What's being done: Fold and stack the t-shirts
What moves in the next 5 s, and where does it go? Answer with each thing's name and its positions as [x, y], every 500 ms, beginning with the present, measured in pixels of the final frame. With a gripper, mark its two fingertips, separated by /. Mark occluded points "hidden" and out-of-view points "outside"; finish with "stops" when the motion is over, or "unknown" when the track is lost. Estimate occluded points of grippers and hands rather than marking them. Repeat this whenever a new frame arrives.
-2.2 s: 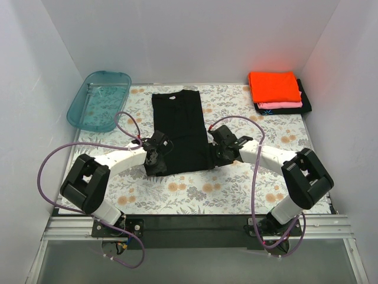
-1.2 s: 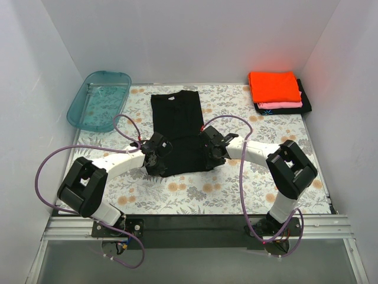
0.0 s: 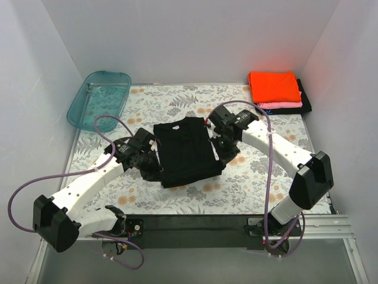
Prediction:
black t-shirt: [187, 151] [186, 146] [185, 140] [185, 138] [185, 138] [185, 138] [192, 173] [191, 170] [189, 167] [187, 163] [187, 163]
robot's left gripper: [165, 180]/[166, 180] [161, 150]/[161, 150] [159, 137]/[159, 137] [159, 134]/[159, 134] [159, 136]/[159, 136] [161, 143]/[161, 143] [166, 173]/[166, 173] [162, 168]/[162, 168] [159, 163]/[159, 163] [158, 161]/[158, 161] [149, 147]/[165, 140]
robot's right gripper: [221, 166]/[221, 166] [212, 137]/[212, 137] [207, 123]/[207, 123] [205, 118]/[205, 118] [204, 122]/[204, 122] [203, 131]/[203, 131] [215, 163]/[215, 163] [211, 149]/[211, 149] [207, 150]/[207, 150] [203, 145]/[205, 145] [200, 136]/[209, 134]

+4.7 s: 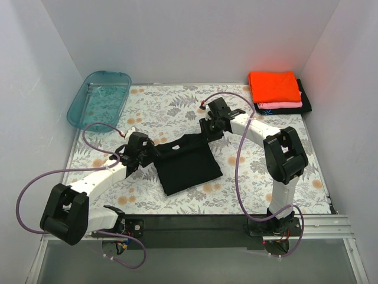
black t-shirt: [187, 163] [187, 163] [187, 163] [187, 163] [188, 162] [188, 160] [188, 160] [188, 156] stops
robot's left gripper: [154, 158]/[160, 154] [148, 150]/[166, 144] [149, 161]/[166, 154] [157, 158]/[163, 156] [161, 155]/[161, 155] [160, 154]/[163, 153] [155, 139]/[165, 136] [165, 149]/[169, 147] [165, 140]/[171, 135] [170, 169]/[171, 168] [158, 167]/[165, 162]
robot's right gripper: [201, 142]/[207, 141] [200, 135]/[209, 132] [201, 141]/[212, 134] [198, 143]/[204, 137] [200, 138]/[200, 138] [203, 137]/[204, 137] [202, 128]/[210, 123] [191, 143]/[197, 141] [201, 134]/[206, 135] [208, 164]/[211, 164] [204, 160]/[207, 160]

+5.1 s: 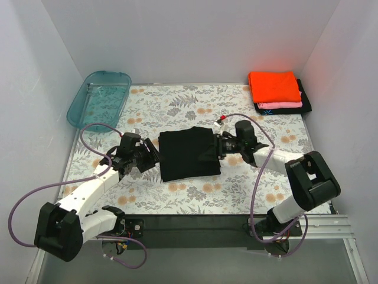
black t-shirt: [188, 154] [188, 154] [188, 154] [188, 154] [188, 154] [188, 154] [189, 154] [190, 154] [203, 134] [224, 109] [244, 94]
robot's left gripper: [156, 165]/[164, 159] [150, 167]/[160, 161] [163, 159]/[176, 156] [200, 160]/[212, 164] [210, 171]/[219, 179] [214, 172]/[214, 172] [214, 167]/[214, 167] [214, 167]/[215, 168] [186, 142]/[204, 144] [134, 154]/[153, 148] [131, 157]/[150, 151]
robot's right gripper: [198, 159]/[201, 158] [179, 172]/[182, 173] [201, 144]/[207, 145] [234, 148]/[251, 150] [238, 154]/[255, 158] [230, 158]/[245, 164] [213, 152]/[224, 159] [205, 157]/[205, 157] [215, 139]/[215, 139] [240, 102]/[240, 102] [259, 80]/[259, 80]

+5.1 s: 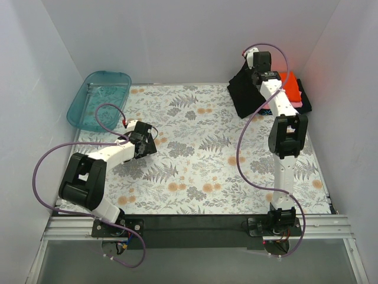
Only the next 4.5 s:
black t-shirt: [248, 92] [253, 89] [257, 85] [264, 78] [267, 80] [272, 81] [274, 83] stops
robot's left gripper: [131, 157]/[149, 151] [131, 157]/[149, 152] [132, 158]/[149, 152] [133, 158]/[151, 152] [134, 158]/[152, 153] [134, 157]/[152, 152] [134, 157]/[152, 152] [132, 147]/[151, 140] [114, 137]/[132, 127] [108, 149]/[126, 140]
robot's right gripper: [262, 79]/[262, 79] [267, 77]/[267, 76] [270, 75]/[270, 75] [281, 67]/[282, 67] [285, 72]/[285, 72] [289, 78]/[291, 78] [292, 83]/[311, 81] [287, 71]/[310, 73] [285, 99]/[312, 103] [277, 138]/[303, 139]

